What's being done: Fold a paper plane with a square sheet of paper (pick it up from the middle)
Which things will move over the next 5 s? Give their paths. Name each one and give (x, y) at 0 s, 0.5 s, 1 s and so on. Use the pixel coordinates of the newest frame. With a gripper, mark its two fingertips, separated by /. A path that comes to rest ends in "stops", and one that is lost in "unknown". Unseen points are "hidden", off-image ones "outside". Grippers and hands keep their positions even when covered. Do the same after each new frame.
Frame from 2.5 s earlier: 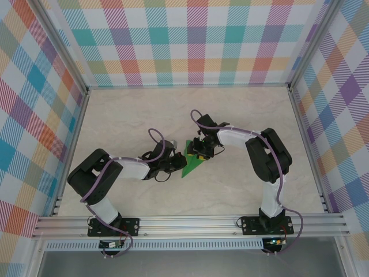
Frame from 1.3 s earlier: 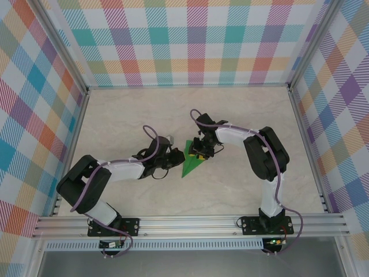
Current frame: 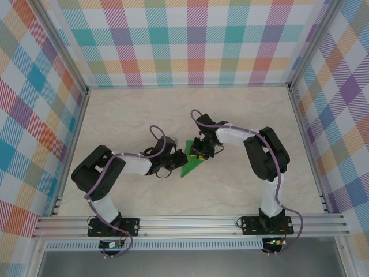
robot's right gripper: (193, 157)/(199, 159) (193, 157)/(199, 159) (194, 158)/(199, 160) (196, 157)/(200, 158) (191, 156)/(192, 156) (191, 157)/(191, 158) (191, 158)/(192, 158) (191, 158)/(192, 158) (191, 157)/(192, 158) (196, 154)/(199, 155) (202, 159)/(204, 160)

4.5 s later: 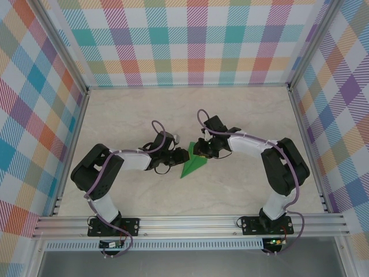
robot's left gripper: (186, 158)/(189, 157) (191, 156)/(191, 156) (193, 154)/(195, 154) (191, 153)/(195, 153) (195, 154)/(195, 154) (193, 155)/(193, 155) (191, 155)/(192, 155) (188, 155)/(191, 155) (188, 150)/(190, 150) (190, 156)/(191, 156) (190, 157)/(190, 157)
robot's right gripper: (195, 153)/(198, 154) (201, 158)/(204, 159) (202, 160)/(204, 161) (201, 160)/(204, 161) (201, 161)/(203, 161) (197, 157)/(201, 158) (195, 154)/(202, 157) stops

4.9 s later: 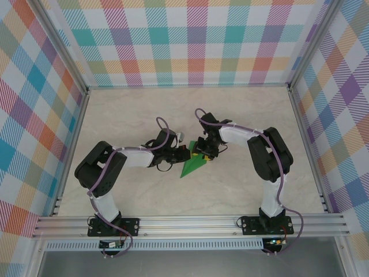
robot's right gripper: (196, 155)/(204, 158) (196, 155)/(204, 158) (197, 156)/(204, 158) (196, 155)/(204, 157) (195, 154)/(195, 154) (194, 155)/(194, 155) (207, 140)/(207, 140) (198, 147)/(198, 147) (195, 153)/(195, 153) stops

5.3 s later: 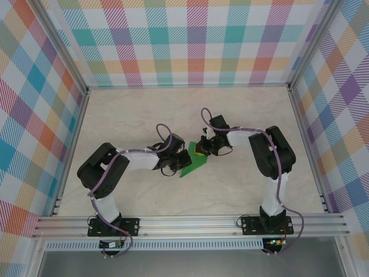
robot's left gripper: (190, 163)/(190, 163) (189, 164)/(190, 164) (186, 170)/(187, 170) (184, 174)/(185, 173) (181, 177)/(182, 177) (188, 167)/(189, 167) (177, 168)/(183, 166) (190, 165)/(191, 164) (187, 171)/(188, 171) (186, 172)/(186, 172) (185, 175)/(185, 175)

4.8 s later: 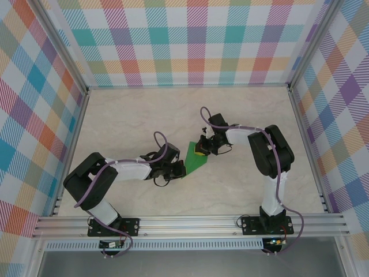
robot's left gripper: (185, 174)/(185, 174) (185, 175)/(185, 175) (185, 175)/(185, 175) (184, 175)/(184, 175) (184, 176)/(184, 176) (184, 175)/(184, 175) (184, 176)/(184, 176) (184, 176)/(184, 176) (183, 175)/(183, 175) (183, 175)/(183, 175) (187, 167)/(187, 167)
robot's right gripper: (196, 153)/(196, 153) (196, 146)/(196, 146) (188, 162)/(188, 162) (189, 165)/(189, 165) (197, 155)/(197, 155) (186, 165)/(186, 165) (189, 164)/(190, 164) (203, 146)/(203, 146) (210, 140)/(210, 140) (191, 159)/(191, 159) (191, 161)/(191, 161)

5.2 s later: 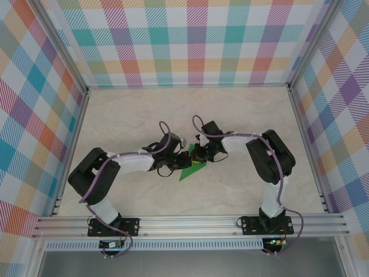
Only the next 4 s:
green folded paper plane: (194, 160) (194, 160) (194, 160) (194, 160) (194, 160) (194, 160) (194, 160) (192, 152) (186, 133)
robot's left gripper: (191, 164)/(191, 164) (188, 170)/(188, 170) (183, 176)/(183, 176) (178, 182)/(178, 182) (174, 167)/(181, 166) (163, 156)/(180, 151) (158, 157)/(176, 150) (158, 159)/(173, 150) (171, 151)/(180, 140)
robot's right gripper: (191, 161)/(191, 161) (191, 161)/(191, 161) (191, 161)/(191, 161) (191, 161)/(191, 161) (189, 151)/(195, 153) (194, 147)/(202, 152) (189, 151)/(195, 155) (188, 153)/(189, 154) (183, 129)/(184, 130)

